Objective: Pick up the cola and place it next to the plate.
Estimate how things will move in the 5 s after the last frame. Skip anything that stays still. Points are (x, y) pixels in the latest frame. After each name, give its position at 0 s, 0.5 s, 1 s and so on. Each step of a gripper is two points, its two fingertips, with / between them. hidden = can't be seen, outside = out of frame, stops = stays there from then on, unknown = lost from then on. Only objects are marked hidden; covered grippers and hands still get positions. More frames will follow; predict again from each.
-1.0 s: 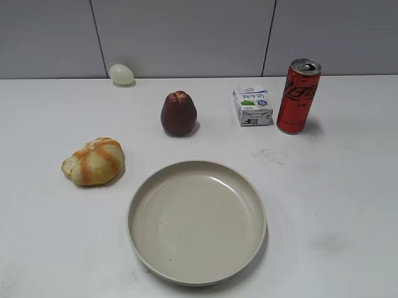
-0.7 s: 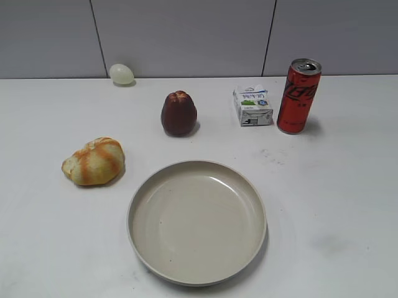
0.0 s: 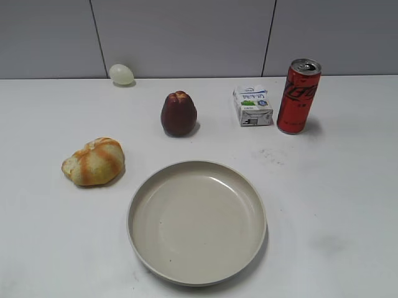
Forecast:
red cola can: (298, 96) (298, 96) (298, 96) (298, 96) (298, 96) (301, 96) (316, 92) (301, 129) (301, 168) (295, 177) (295, 177)
robot's right gripper: outside (393, 53)/outside (324, 33)/(365, 34) (293, 59)/(329, 55) (288, 68)/(321, 64) (288, 84)/(317, 81) (302, 78)/(333, 75) (291, 103)/(325, 96) (290, 160)/(324, 153) (282, 167)/(316, 157) (285, 117)/(327, 113)

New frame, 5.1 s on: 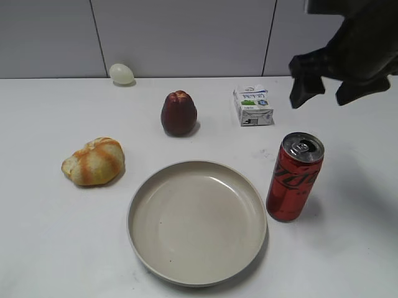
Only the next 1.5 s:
robot's right gripper: (296, 105)/(339, 102) (385, 74)/outside outside outside

